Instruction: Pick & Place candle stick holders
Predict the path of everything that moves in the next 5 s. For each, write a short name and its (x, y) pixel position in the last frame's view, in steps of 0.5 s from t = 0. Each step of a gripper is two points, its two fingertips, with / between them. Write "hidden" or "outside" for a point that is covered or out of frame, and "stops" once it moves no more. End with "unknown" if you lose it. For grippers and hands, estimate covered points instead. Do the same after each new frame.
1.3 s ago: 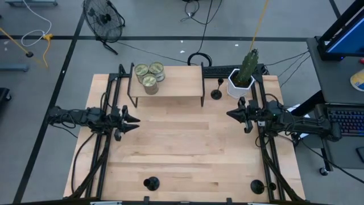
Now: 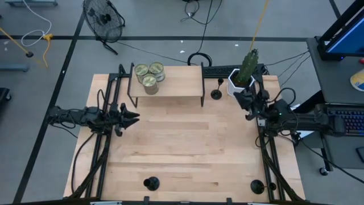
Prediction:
robot's left gripper: (140, 116)/(139, 120) (140, 116)/(140, 120) (140, 116)/(140, 120) (140, 116)/(139, 120) (135, 124)/(132, 129) (133, 129)/(130, 133) (136, 127)/(133, 132) (136, 127)/(133, 132) (136, 127)/(134, 132) (136, 127)/(134, 132) (137, 124)/(135, 129)
robot's right gripper: (234, 92)/(234, 92) (218, 89)/(218, 88) (218, 82)/(218, 82) (213, 87)/(216, 81) (217, 88)/(221, 82) (217, 88)/(222, 82) (219, 77)/(225, 73) stops

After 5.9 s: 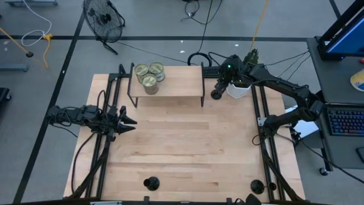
robot's right gripper: (218, 78)/(223, 73) (220, 78)/(225, 73) (220, 79)/(224, 75) (218, 81)/(222, 76) (221, 79)/(223, 77) (221, 77)/(221, 77) (220, 77)/(220, 77) (219, 77)/(219, 77) (218, 82)/(219, 82) (222, 85)/(222, 85) (226, 87)/(226, 87)

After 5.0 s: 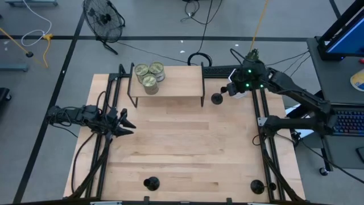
black candlestick holder: (220, 96) (213, 90) (207, 84) (200, 76) (200, 70) (200, 68) stops
robot's right gripper: (226, 87)/(226, 87) (231, 87)/(231, 87) (226, 76)/(226, 76) (210, 66)/(210, 66) (208, 58)/(208, 58) (208, 52)/(208, 52) (208, 50)/(208, 50) (212, 59)/(213, 58) (209, 61)/(212, 55) (203, 61)/(207, 52) (199, 61)/(202, 52)

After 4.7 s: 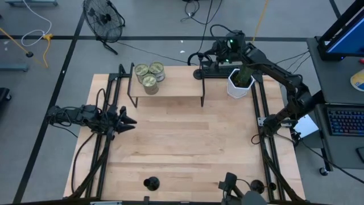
robot's right gripper: (201, 61)/(204, 52) (198, 60)/(201, 51) (196, 58)/(199, 50) (197, 57)/(199, 52) (196, 55)/(198, 51) (194, 54)/(196, 50) (192, 56)/(193, 52) (191, 57)/(194, 51) (190, 54)/(193, 46) (197, 50)/(200, 41) (210, 59)/(211, 55)

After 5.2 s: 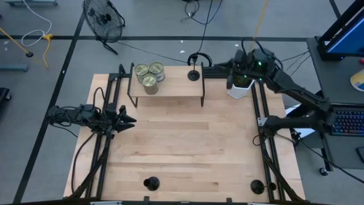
robot's left gripper: (137, 122)/(135, 126) (134, 118)/(131, 122) (140, 121)/(138, 124) (148, 131)/(146, 135) (149, 152)/(149, 155) (148, 169)/(149, 171) (144, 178)/(147, 178) (148, 175)/(150, 177) (148, 173)/(151, 173) (142, 179)/(147, 180) (140, 179)/(146, 181)
robot's right gripper: (215, 65)/(215, 65) (228, 78)/(228, 77) (231, 86)/(231, 86) (234, 89)/(234, 89) stops

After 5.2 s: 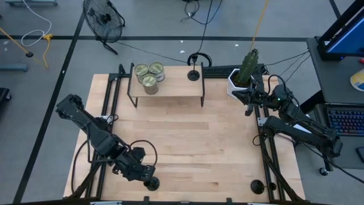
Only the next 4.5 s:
black candlestick holder: (151, 183) (151, 183) (151, 183) (151, 183) (151, 183) (152, 183) (159, 178) (166, 154) (172, 121) (177, 88)
robot's left gripper: (141, 180)/(146, 181) (141, 182)/(146, 183) (141, 182)/(147, 184) (141, 180)/(146, 182) (143, 183)/(149, 185) (146, 182)/(146, 182) (152, 176)/(152, 176) (165, 153)/(165, 153) (176, 113)/(176, 113) (168, 79)/(168, 79)

